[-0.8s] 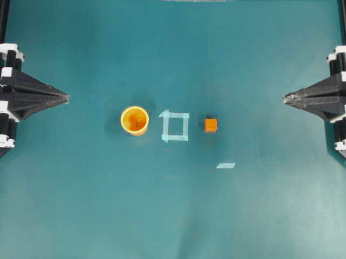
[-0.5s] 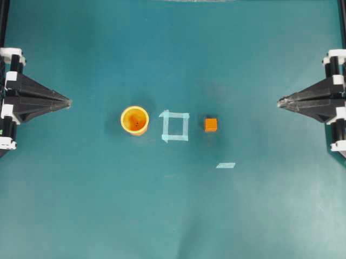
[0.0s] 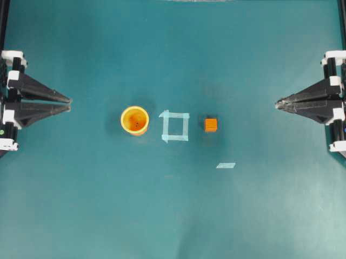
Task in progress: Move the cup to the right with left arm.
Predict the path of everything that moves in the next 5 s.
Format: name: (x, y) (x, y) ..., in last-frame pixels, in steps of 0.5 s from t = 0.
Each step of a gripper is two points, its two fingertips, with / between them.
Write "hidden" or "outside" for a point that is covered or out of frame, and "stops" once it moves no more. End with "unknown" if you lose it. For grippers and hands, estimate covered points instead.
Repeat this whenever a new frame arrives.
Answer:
orange plastic cup: (135, 121) (135, 121) (135, 121) (135, 121) (135, 121) (138, 121) (143, 119) (161, 115) (187, 111) (213, 106) (233, 108)
left gripper: (72, 101)/(71, 108) (80, 87)/(78, 119) (101, 102)/(100, 133) (116, 108)/(116, 137) (125, 106)/(127, 134) (136, 109)/(139, 138) (145, 107)/(146, 135) (164, 103)/(166, 131) (190, 98)/(192, 127) (216, 94)/(218, 122) (236, 96)/(239, 124)
right gripper: (276, 103)/(276, 107) (276, 102)/(276, 107) (276, 101)/(276, 106) (277, 100)/(277, 105) (277, 100)/(277, 105) (277, 100)/(277, 105) (277, 100)/(277, 105) (278, 100)/(278, 104) (280, 98)/(280, 103) (281, 97)/(281, 102) (282, 96)/(282, 101)

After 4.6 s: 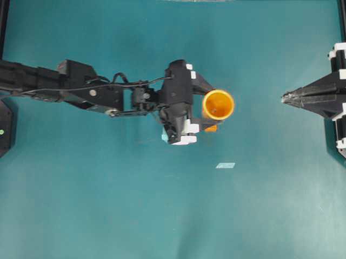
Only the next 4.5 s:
orange plastic cup: (218, 105) (237, 108) (256, 112) (272, 114) stops
left gripper: (221, 93)/(223, 121) (239, 97)/(242, 125) (258, 102)/(261, 128) (274, 105)/(276, 131) stops

